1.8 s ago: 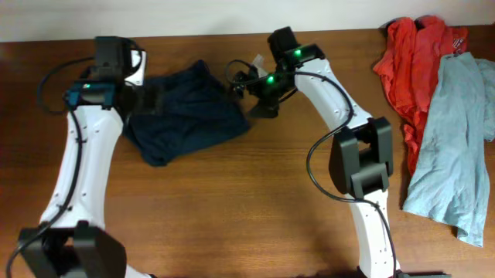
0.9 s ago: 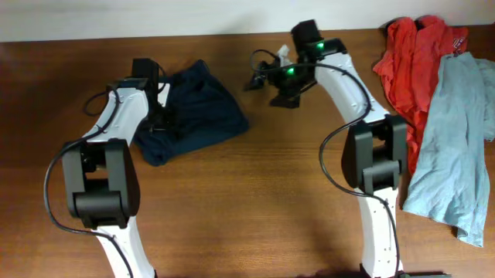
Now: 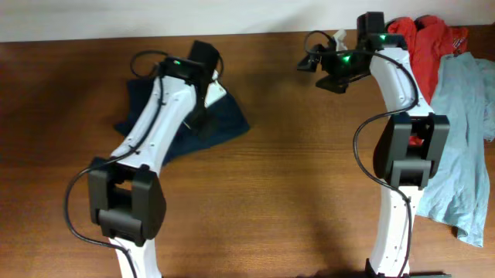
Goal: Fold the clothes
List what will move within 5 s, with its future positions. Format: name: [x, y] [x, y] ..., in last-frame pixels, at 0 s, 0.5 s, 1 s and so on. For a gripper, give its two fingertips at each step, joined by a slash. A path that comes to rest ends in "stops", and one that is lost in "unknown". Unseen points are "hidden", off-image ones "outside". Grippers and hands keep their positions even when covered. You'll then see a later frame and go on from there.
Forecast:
navy blue garment: [180, 113] [180, 113] [176, 110] [166, 92] [159, 89] [146, 81] [130, 70] [115, 60] [118, 85] [121, 85] [128, 100]
robot's left gripper: [174, 107]/[200, 133] [190, 124]/[206, 155] [175, 117]/[194, 145] [173, 112]/[179, 119] [174, 112]/[174, 112] [135, 70]/[135, 70] [88, 78]/[88, 78] [85, 63]/[85, 63] [90, 78]/[90, 77] [98, 78]/[98, 78] [101, 81]/[101, 81]
robot's right gripper: [296, 67]/[315, 83] [292, 69]/[311, 84] [292, 69]/[311, 84] [292, 70]/[311, 84] [291, 71]/[311, 83] [291, 71]/[311, 83] [291, 73]/[311, 86] [284, 84]/[305, 97] [238, 110]/[255, 111] [192, 116]/[205, 105] [181, 108]/[181, 108]

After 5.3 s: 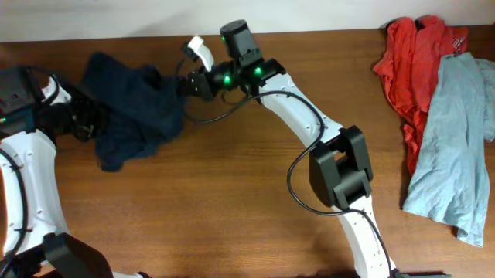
navy blue garment: [133, 110] [154, 102] [162, 91] [104, 53] [66, 62] [62, 54] [71, 72] [79, 91] [82, 94] stops
robot's left gripper: [115, 105]/[115, 105] [141, 100]/[142, 99] [146, 94]/[146, 94] [96, 51]/[96, 51] [67, 46]/[67, 45] [65, 41]/[65, 40] [93, 100]/[93, 100] [85, 135]/[80, 120] [86, 142]/[75, 110] [12, 108]/[24, 80] [49, 66]/[49, 66]
robot's right gripper: [175, 87]/[175, 87] [180, 69]/[181, 68] [200, 36]/[221, 32] [260, 41]/[268, 48] [255, 104]/[274, 103] [262, 113]/[285, 107] [262, 113]/[285, 107] [262, 112]/[284, 106] stops

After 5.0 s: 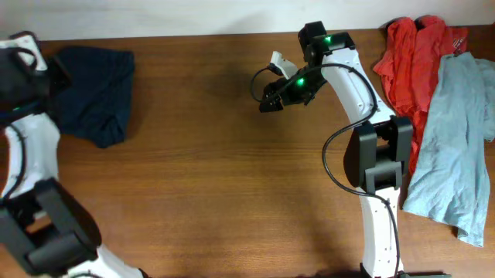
robot's left gripper: [49, 66]/[49, 66] [54, 110]/[54, 110] [58, 129]/[58, 129] [45, 93]/[45, 93] [108, 84]/[108, 84] [121, 101]/[121, 101] [110, 89]/[124, 86] [63, 49]/[110, 43] [64, 58]/[112, 52] [75, 81]/[121, 74] [76, 84]/[122, 77]
robot's right gripper: [261, 110]/[283, 103] [261, 111]/[283, 105] [261, 112]/[283, 106] [261, 112]/[283, 105] [260, 110]/[282, 104] [260, 110]/[282, 104] [264, 83]/[288, 73] [316, 42]/[353, 26] [402, 34]/[473, 19] [424, 45]/outside [419, 21]/outside

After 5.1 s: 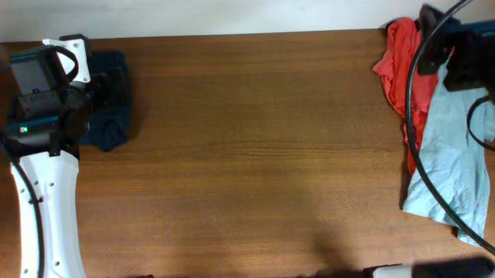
robot's left gripper: [76, 84]/[122, 77] [76, 85]/[122, 78] [77, 85]/[122, 78] [77, 85]/[122, 78] [77, 85]/[122, 78] [77, 85]/[122, 78] [79, 88]/[125, 82] [123, 95]/[172, 103] [132, 158]/[177, 166] [132, 170]/[175, 175] [136, 174]/[177, 178]
robot's right gripper: [420, 9]/outside [398, 88]/[461, 81] [359, 149]/[406, 143] [346, 168]/[387, 163] [348, 170]/[389, 165] stops

